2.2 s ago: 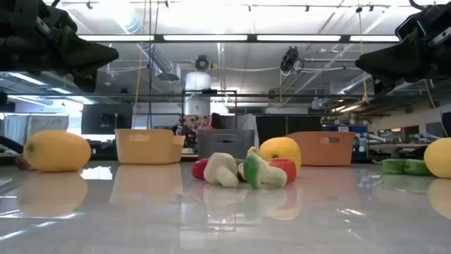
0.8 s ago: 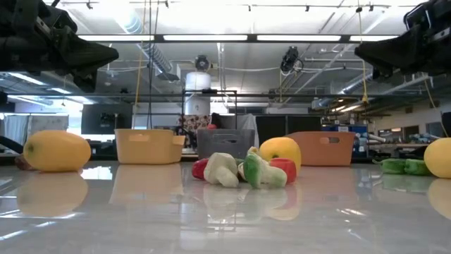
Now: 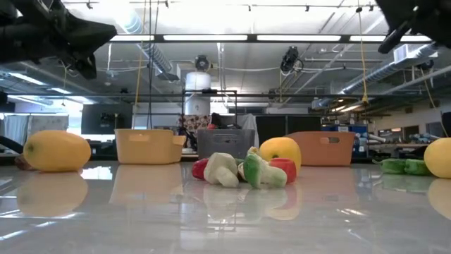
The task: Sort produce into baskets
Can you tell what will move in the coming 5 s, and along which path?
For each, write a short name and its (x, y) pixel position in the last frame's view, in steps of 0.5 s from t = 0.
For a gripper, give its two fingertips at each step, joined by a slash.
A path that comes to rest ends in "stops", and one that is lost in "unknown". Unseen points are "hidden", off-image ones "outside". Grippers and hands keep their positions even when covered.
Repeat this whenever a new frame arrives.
yellow-orange mango: (57, 151) (57, 151) (57, 151) (57, 151) (57, 151) (58, 151) (92, 134) (125, 117) (158, 100) (162, 119) hidden
robot's left gripper: (116, 31)/(114, 28) (130, 60)/(129, 57) (132, 79)/(133, 68) (89, 117)/(98, 108) (40, 134)/(62, 122) (50, 152)/(68, 151) (65, 148)/(77, 146) (130, 107)/(141, 104) (154, 104)/(165, 103) (158, 121)/(168, 122) (150, 149)/(160, 152)
robot's right gripper: outside (344, 34)/(343, 41) (335, 65)/(341, 72) (334, 64)/(340, 70) (334, 66)/(341, 71) (332, 66)/(338, 71) (331, 64)/(336, 70) (329, 60)/(331, 68) (326, 72)/(328, 79) (326, 71)/(328, 79) (327, 76)/(329, 83)

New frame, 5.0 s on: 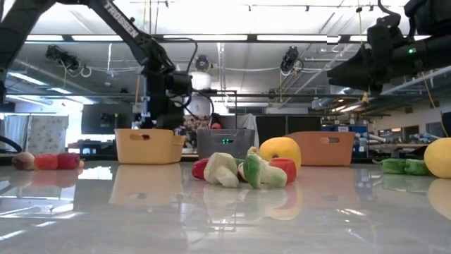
yellow lemon: (444, 158) (444, 158) (444, 158) (444, 158) (444, 158) (444, 158) (443, 158) (441, 158) (445, 158) (446, 158) (422, 142)
robot's left gripper: (150, 149)/(160, 152) (148, 140)/(159, 144) (158, 113)/(167, 115) (193, 100)/(200, 98) (214, 103)/(218, 101) (235, 120)/(239, 120) (235, 120)/(239, 118) stops
robot's right gripper: (327, 76)/(329, 83) (327, 80)/(331, 88) (327, 84)/(329, 90) (338, 106)/(337, 113) (360, 90)/(359, 104) outside outside/(448, 129) outside/(424, 146) outside/(436, 150) outside/(434, 150) outside/(430, 153)

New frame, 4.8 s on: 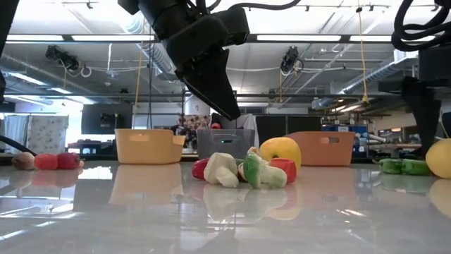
yellow lemon: (445, 158) (388, 118) (304, 32) (284, 18) (251, 35) (208, 74) (165, 113) hidden hidden hidden hidden
yellow lemon: (280, 156) (280, 156) (280, 156) (280, 156) (280, 156) (280, 156) (280, 156) (280, 156) (280, 156) (273, 155) (256, 154)
robot's left gripper: (233, 119)/(236, 116) (242, 101)/(251, 104) (271, 45)/(286, 44) (277, 26)/(297, 20) (275, 26)/(289, 23) (206, 77)/(215, 80) (156, 122)/(161, 127) (142, 136)/(148, 140) (139, 119)/(150, 124) (182, 82)/(190, 75) (206, 99)/(215, 94)
robot's right gripper: outside/(433, 154) (401, 115)/(367, 113) (309, 23)/(296, 45) outside/(275, 23) outside/(273, 28) (323, 78)/(325, 91) (324, 113)/(321, 115) (301, 124)/(294, 128) (292, 121)/(276, 122) (291, 158)/(267, 154) (279, 165)/(266, 161)

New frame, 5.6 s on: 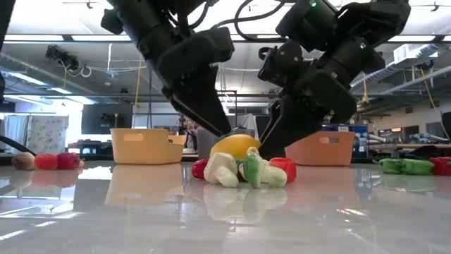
yellow lemon: (235, 152) (222, 154) (206, 152) (181, 142) (157, 131) (142, 130) hidden hidden hidden hidden hidden
robot's left gripper: (221, 136)/(227, 133) (229, 141)/(237, 139) (228, 166)/(234, 168) (210, 115)/(217, 113) (170, 120)/(177, 122) (147, 138)/(157, 139) (145, 121)/(158, 123) (132, 97)/(126, 81) (40, 60)/outside outside outside
robot's right gripper: (260, 154)/(256, 154) (255, 151)/(253, 151) (274, 155)/(273, 155) (279, 150)/(276, 150) (280, 148)/(277, 148) (271, 136)/(268, 139) (248, 115)/(249, 121) (251, 119)/(251, 123) (247, 111)/(248, 117) (257, 113)/(255, 120) (273, 119)/(268, 126)

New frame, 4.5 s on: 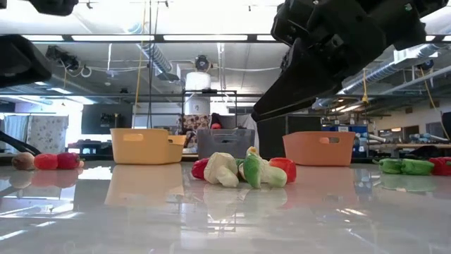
yellow-orange mango: hidden hidden (99, 132) (159, 102) (168, 120) hidden hidden hidden hidden hidden hidden
robot's left gripper: outside outside (110, 141)/(95, 140) (158, 107)/(163, 109) (166, 129)/(174, 132) (159, 144)/(169, 149) (169, 117)/(179, 121) (190, 109)/(198, 106) (229, 86)/(236, 76) (233, 105)/(241, 99) (233, 105)/(240, 98)
robot's right gripper: (257, 113)/(255, 120) (273, 119)/(268, 126) (282, 113)/(279, 121) (303, 129)/(304, 127) (312, 142)/(313, 136) (320, 127)/(320, 123) (424, 102)/(415, 113) outside outside outside outside

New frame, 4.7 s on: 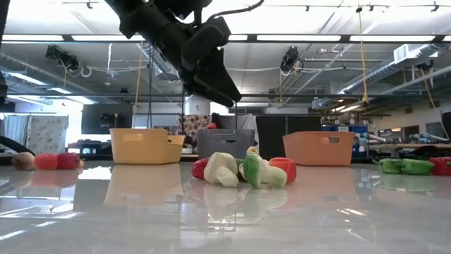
yellow lemon: hidden hidden hidden hidden (354, 64) (317, 43) (300, 31) (293, 44) (234, 83) (175, 118) (158, 129)
robot's left gripper: (233, 106)/(240, 99) (234, 104)/(240, 98) (237, 102)/(242, 95) (252, 118)/(259, 109) (278, 100)/(287, 89) (295, 61)/(303, 43) (301, 40)/(306, 22) (300, 46)/(304, 34) (233, 95)/(239, 93) (165, 123)/(170, 125) (154, 136)/(160, 139)
robot's right gripper: outside outside outside outside (384, 63)/(377, 75) (307, 31)/(308, 44) (296, 20)/(296, 36) outside/(295, 15) (334, 43)/(336, 61) (343, 61)/(343, 78) (344, 58)/(342, 77)

